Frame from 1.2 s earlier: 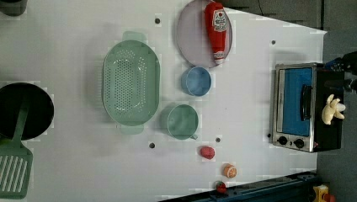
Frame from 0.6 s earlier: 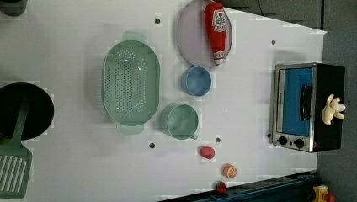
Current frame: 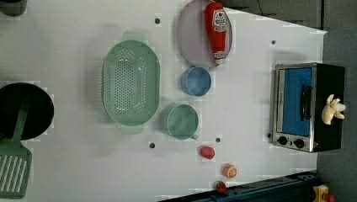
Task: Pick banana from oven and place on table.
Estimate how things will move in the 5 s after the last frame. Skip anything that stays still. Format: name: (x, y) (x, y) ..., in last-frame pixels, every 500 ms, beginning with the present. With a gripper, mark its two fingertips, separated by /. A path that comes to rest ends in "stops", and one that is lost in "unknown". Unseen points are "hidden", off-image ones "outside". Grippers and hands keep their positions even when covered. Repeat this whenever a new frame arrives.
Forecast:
peeled toy banana: (332, 109) (332, 109) (332, 109) (331, 105) (329, 101) hidden hidden hidden (253, 116) (243, 112) (228, 108)
black robot gripper: outside (343, 106)/(352, 126) (346, 107)/(354, 126) (335, 103)/(343, 116) (324, 99)/(331, 107) outside outside outside (246, 116)/(257, 121) (244, 111)/(255, 120) (242, 105)/(254, 119)

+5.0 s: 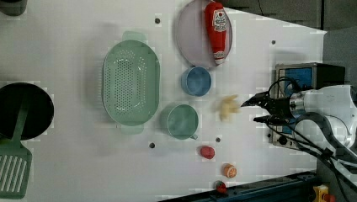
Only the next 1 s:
peeled toy banana: (228, 108) (225, 114) (225, 114)
black robot gripper: (241, 106)/(253, 119) (252, 97)/(267, 114) (326, 84)/(343, 103)

